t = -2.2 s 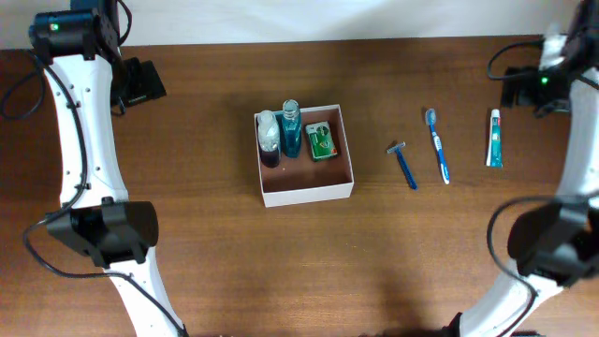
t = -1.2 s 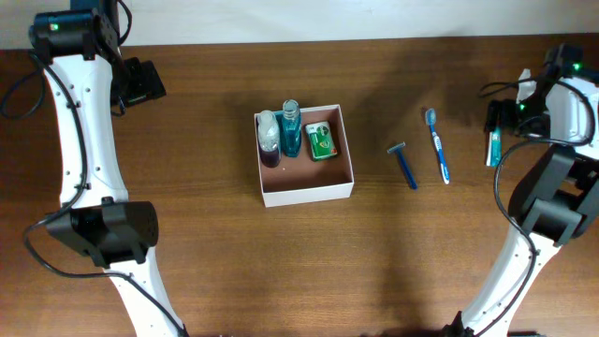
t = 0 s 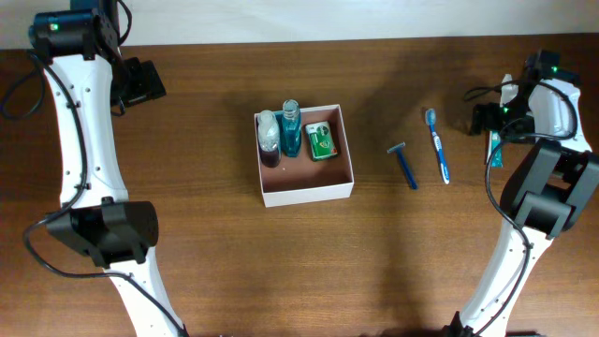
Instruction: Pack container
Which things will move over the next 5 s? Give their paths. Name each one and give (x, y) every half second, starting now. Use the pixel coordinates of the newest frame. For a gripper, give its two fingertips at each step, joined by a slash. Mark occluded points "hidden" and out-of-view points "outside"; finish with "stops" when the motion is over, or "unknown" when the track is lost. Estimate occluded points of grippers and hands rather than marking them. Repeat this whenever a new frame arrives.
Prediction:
teal and white toothpaste tube: (494, 139) (493, 139) (491, 116) (439, 104) (366, 147) stops
blue disposable razor: (403, 164) (403, 164) (403, 164) (406, 164) (418, 164) stops
robot's right gripper: (471, 133)/(508, 140) (487, 137)/(493, 138) (491, 113)/(493, 114) (435, 90)/(439, 91) (387, 125)/(394, 124) (393, 113)/(417, 108) (375, 143)/(398, 130) (363, 150)/(383, 133) (362, 158)/(382, 140) stops

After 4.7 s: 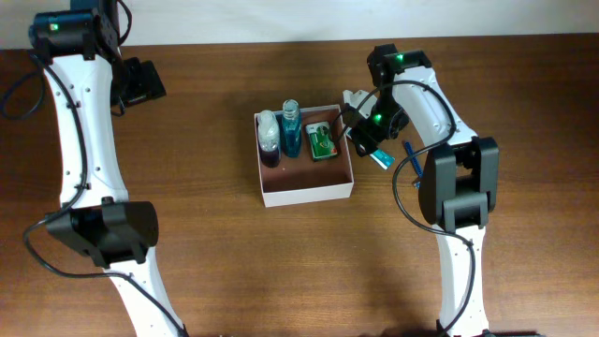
teal and white toothpaste tube: (369, 148) (369, 148) (369, 148) (371, 146) (374, 140) (370, 136) (367, 135) stops
robot's right gripper: (360, 154)/(380, 138) (360, 160)/(380, 144) (360, 154)/(380, 139) (367, 152)/(388, 138) (378, 146)/(401, 135) (375, 135)/(400, 128) (371, 127)/(397, 124) (386, 126)/(386, 126) (372, 134)/(372, 134) (365, 141)/(365, 141) (363, 146)/(363, 146)

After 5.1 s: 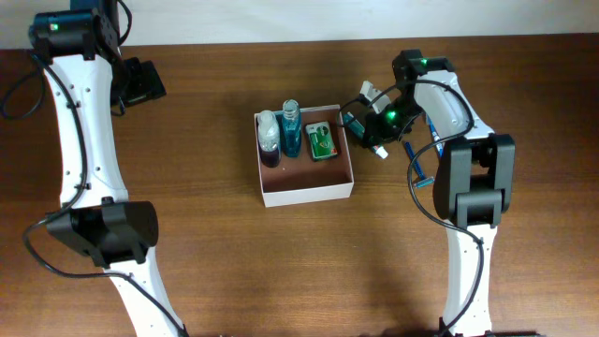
teal and white toothpaste tube: (365, 135) (365, 135) (371, 133) (393, 125) (410, 119) (411, 118) (412, 118) (412, 118) (412, 118) (406, 123) (387, 115)
robot's right gripper: (363, 145)/(363, 145) (358, 139)/(358, 139) (360, 137)/(360, 137) (384, 131)/(384, 131) (385, 124)/(403, 121) (396, 105)/(419, 100) (401, 112)/(423, 107) (399, 122)/(420, 117) (399, 127)/(418, 122) (405, 129)/(405, 129) (399, 101)/(399, 101)

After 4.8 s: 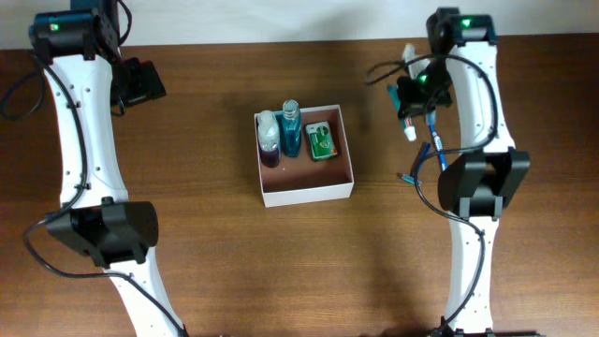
teal and white toothpaste tube: (402, 111) (366, 120) (338, 128) (331, 145) (331, 158) stops
blue disposable razor: (416, 166) (416, 166) (416, 166) (416, 166) (416, 166) (416, 166) (416, 166) (416, 166) (412, 154) (398, 141) (355, 151)
robot's right gripper: (400, 116)/(400, 116) (377, 113)/(377, 113) (332, 134)/(333, 134) (323, 139)/(332, 139) (367, 133)/(379, 133) (424, 136)/(445, 142) (411, 150)/(426, 158) (409, 166)/(424, 173) (417, 168)/(417, 168) (389, 128)/(389, 129) (322, 140)/(335, 140)

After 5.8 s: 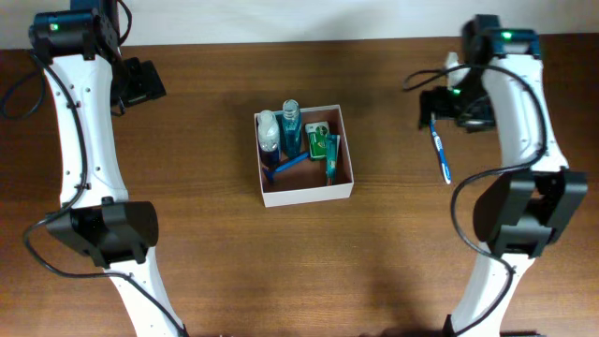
blue and white toothbrush: (438, 146) (438, 146) (438, 146) (438, 146) (437, 147) (427, 143) (396, 114) (337, 130) (314, 162) (305, 168) (305, 168)
robot's right gripper: (421, 128)/(464, 131) (425, 145)/(464, 144) (423, 159)/(455, 157) (430, 159)/(456, 158) (430, 155)/(438, 154) (431, 158)/(431, 158) (397, 112)/(397, 112) (339, 134)/(339, 134) (325, 140)/(327, 141) (360, 133)/(374, 141) (395, 130)/(440, 146)

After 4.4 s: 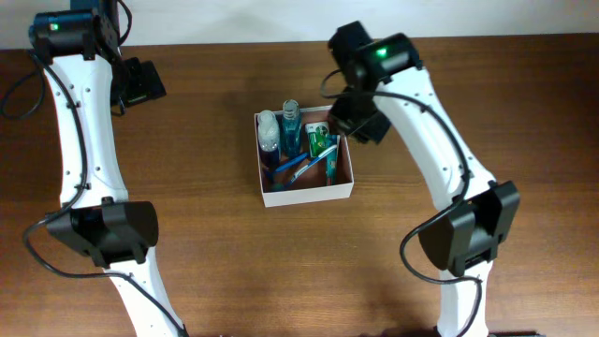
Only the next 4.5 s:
robot's right gripper: (353, 134)/(360, 138) (393, 129)/(438, 147) (418, 164)/(471, 177) (421, 170)/(476, 180) (426, 151)/(481, 154) (424, 190)/(476, 187) (414, 210)/(460, 205) (415, 205)/(463, 197) (412, 209)/(459, 202) (412, 209)/(459, 202)

